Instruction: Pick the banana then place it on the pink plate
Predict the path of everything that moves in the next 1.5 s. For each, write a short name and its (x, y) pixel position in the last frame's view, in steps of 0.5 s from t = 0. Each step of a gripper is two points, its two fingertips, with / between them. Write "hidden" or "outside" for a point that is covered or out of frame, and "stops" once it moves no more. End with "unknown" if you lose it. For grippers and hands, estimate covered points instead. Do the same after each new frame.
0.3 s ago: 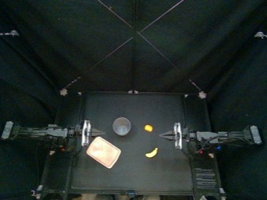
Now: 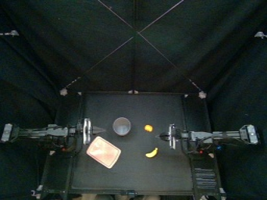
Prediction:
right gripper: (156, 137)/(156, 136) (156, 143)/(156, 134) (155, 150)/(154, 140) (154, 156)/(152, 146)

